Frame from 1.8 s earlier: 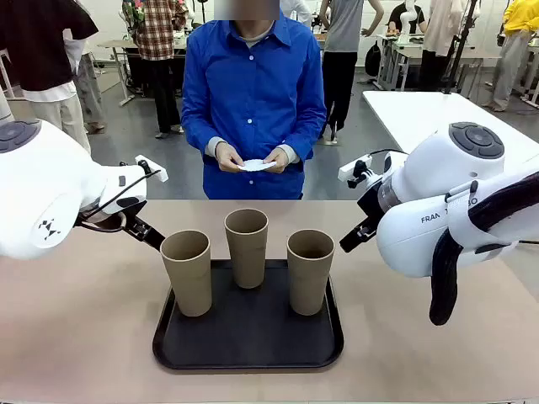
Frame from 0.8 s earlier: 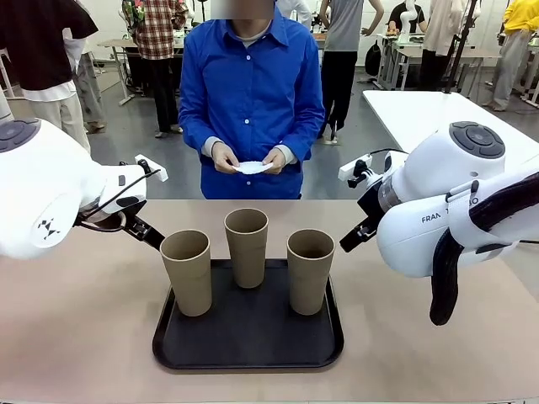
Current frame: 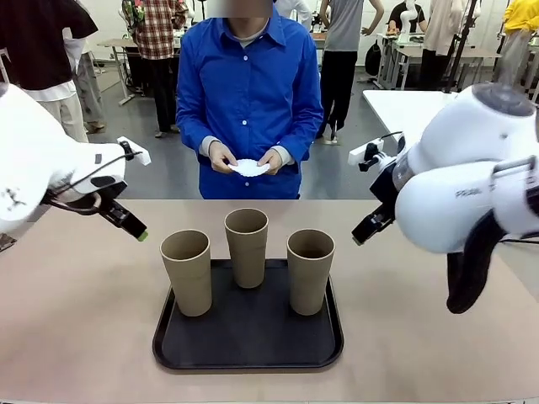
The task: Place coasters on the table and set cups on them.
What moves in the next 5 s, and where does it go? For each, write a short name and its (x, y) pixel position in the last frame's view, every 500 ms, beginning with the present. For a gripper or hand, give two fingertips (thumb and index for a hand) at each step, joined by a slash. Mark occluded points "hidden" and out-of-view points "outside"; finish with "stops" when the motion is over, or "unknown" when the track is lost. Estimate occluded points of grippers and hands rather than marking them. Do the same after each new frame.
white paper coaster: (248, 167) (247, 166) (246, 165) (246, 164) (246, 164) (247, 165) (237, 166) (228, 172) (245, 196) (263, 221) (266, 226)
stack of white paper coasters: (249, 168) (249, 167) (249, 166) (249, 165) (249, 164) (250, 166) (253, 164) (257, 161) (260, 159) (263, 158) (254, 163)
hand on the left: (236, 164)/(234, 170) (236, 164)/(233, 170) (236, 164)/(233, 170) (235, 164)/(233, 169) (235, 163)/(233, 169) (235, 164)/(233, 170) (225, 164)/(226, 170) (214, 168)/(217, 174) (225, 188)/(223, 193) (236, 208)/(229, 212) (238, 188)/(232, 194)
hand on the right: (259, 164)/(263, 171) (257, 163)/(261, 171) (257, 163)/(260, 170) (257, 162)/(259, 170) (257, 162)/(258, 169) (259, 163)/(260, 170) (261, 162)/(260, 169) (263, 160)/(261, 166) (266, 158)/(264, 165) (269, 157)/(266, 163) (260, 161)/(260, 167)
robot's left gripper: (142, 238)/(115, 218) (99, 238)/(70, 215) (107, 240)/(78, 219) (82, 196)/(75, 208) (6, 179)/(26, 217) outside/(2, 224) outside/(3, 217) stops
robot's right gripper: (387, 221)/(358, 240) (437, 244)/(400, 266) (422, 240)/(387, 254) (475, 230)/(469, 202) (506, 231)/(529, 180) (512, 228)/(533, 178) (513, 239)/(526, 189) stops

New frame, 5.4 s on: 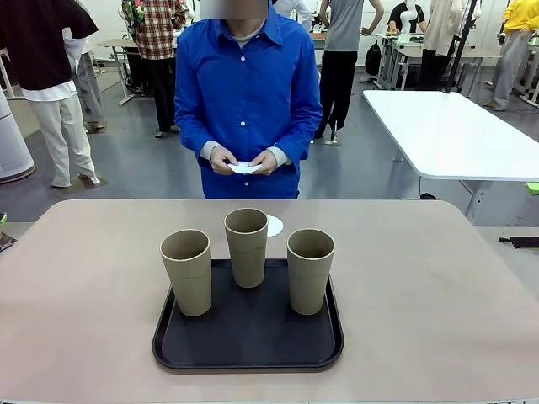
stack of white paper coasters: (244, 168) (230, 169) (234, 169) (245, 170) (255, 169) stops
hand on the left: (237, 164)/(234, 171) (221, 166)/(219, 173) (226, 166)/(223, 173) (238, 167)/(235, 173) (246, 167)/(244, 173) stops
hand on the right: (250, 165)/(253, 172) (235, 165)/(238, 173) (238, 165)/(241, 173) (250, 165)/(253, 173) (260, 164)/(263, 172) stops
robot's left gripper: outside/(4, 219) outside/(4, 219) outside/(4, 219) outside/(4, 219) outside/(7, 222) (38, 227)/(55, 223) (95, 253)/(107, 234) (115, 278)/(123, 253) (114, 274)/(123, 249) (126, 253)/(138, 222) (131, 271)/(147, 244)

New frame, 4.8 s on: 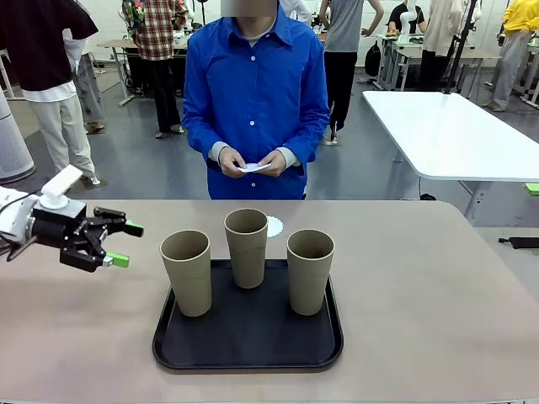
tan cup: (189, 272) (189, 272) (189, 272) (189, 272) (189, 272) (189, 272) (189, 272) (189, 272) (189, 272) (190, 272) (186, 259)
robot's left gripper: (129, 261)/(144, 231) (136, 276)/(153, 250) (135, 275)/(151, 249) (137, 280)/(156, 254) (149, 285)/(168, 257) (162, 286)/(181, 259) (172, 290)/(191, 262) (179, 294)/(199, 267) (185, 298)/(205, 270) (189, 296)/(207, 272) (188, 291)/(206, 267)

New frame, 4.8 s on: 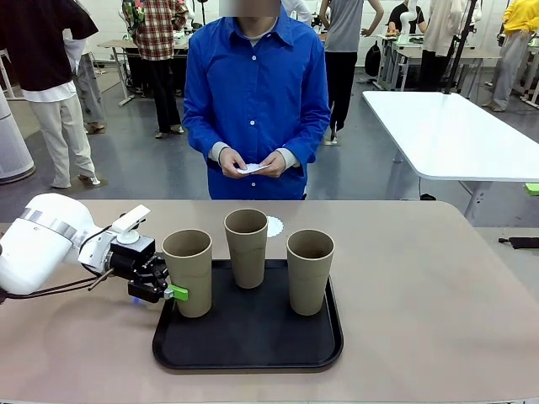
tan cup: (190, 272) (181, 239) (171, 198) (168, 186) (177, 170) (192, 144) (197, 139) (199, 142) (229, 160) (248, 173) (259, 181)
robot's left gripper: (189, 296)/(207, 271) (181, 263)/(202, 240) (169, 210)/(194, 187) (170, 213)/(194, 190) (178, 194)/(197, 174) (198, 162)/(207, 146) (205, 157)/(212, 143) (204, 157)/(211, 143) (232, 177)/(239, 163) (251, 186)/(257, 174) (265, 194)/(272, 183)

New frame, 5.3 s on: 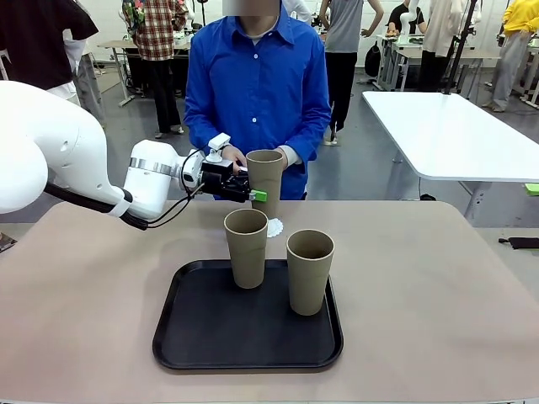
tan cup: (264, 183) (264, 186) (264, 189) (264, 193) (263, 197) stops
robot's left gripper: (268, 197)/(275, 186) (268, 199)/(275, 187) (266, 204)/(274, 192) (263, 217)/(273, 202) stops

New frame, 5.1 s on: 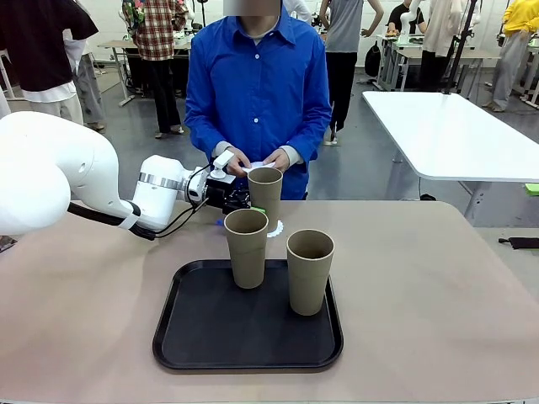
robot's left gripper: (266, 215)/(274, 199) (266, 214)/(274, 199) (264, 215)/(273, 200) (260, 211)/(269, 196) (256, 209)/(265, 194) (246, 205)/(256, 190) (227, 199)/(237, 184) (194, 193)/(200, 177) (169, 185)/(169, 169) stops

